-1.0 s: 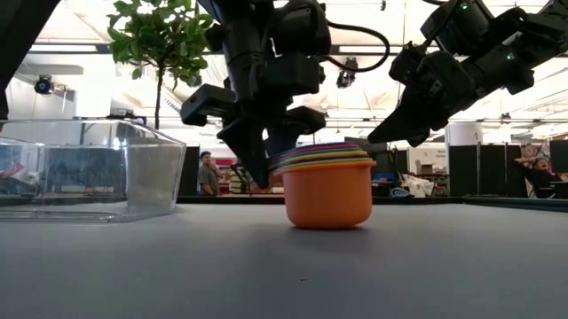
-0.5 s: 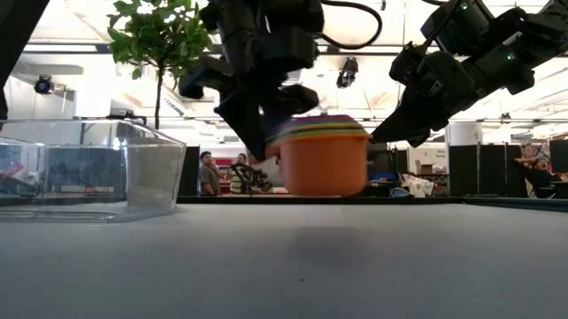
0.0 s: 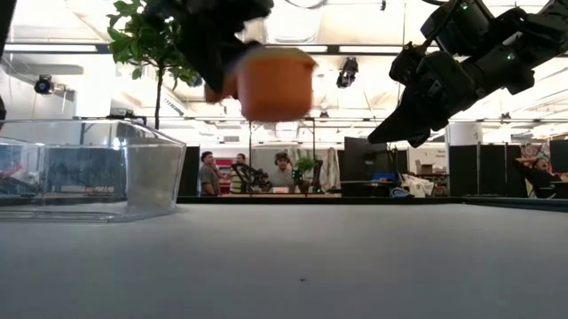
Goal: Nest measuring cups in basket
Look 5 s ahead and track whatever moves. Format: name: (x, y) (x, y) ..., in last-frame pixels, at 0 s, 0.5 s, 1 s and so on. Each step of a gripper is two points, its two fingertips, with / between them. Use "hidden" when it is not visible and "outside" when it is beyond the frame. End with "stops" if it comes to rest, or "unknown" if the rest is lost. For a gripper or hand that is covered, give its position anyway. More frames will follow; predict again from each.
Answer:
stack of colorful measuring cups: (271, 83) (216, 104) (162, 125) (117, 145) (110, 163) (103, 181) stops
robot's left gripper: (238, 104)/(224, 99) (153, 85)/(140, 79) (83, 125)/(68, 121) (86, 145)/(71, 142) (78, 171)/(58, 169) (101, 133)/(78, 125) (172, 21)/(167, 10) (164, 17)/(164, 16) (128, 5)/(128, 5) (148, 68)/(148, 68) (148, 69)/(148, 69)
robot's right gripper: (368, 136)/(368, 136) (368, 136)/(368, 136) (368, 137)/(368, 137) (368, 137)/(368, 137) (368, 137)/(368, 137) (368, 137)/(368, 137) (368, 131)/(368, 131) (379, 69)/(379, 69) (436, 32)/(436, 32) (447, 56)/(447, 57) (449, 94)/(449, 94)

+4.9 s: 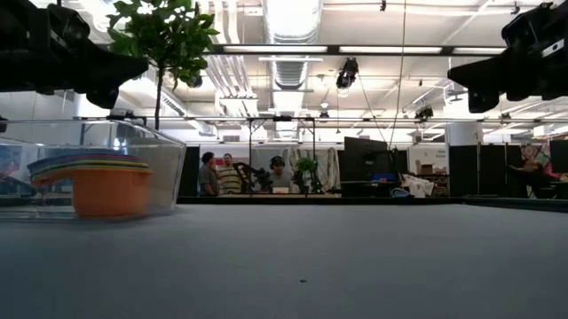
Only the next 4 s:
robot's right gripper: (449, 89)/(449, 89) (448, 103)/(448, 103) stops

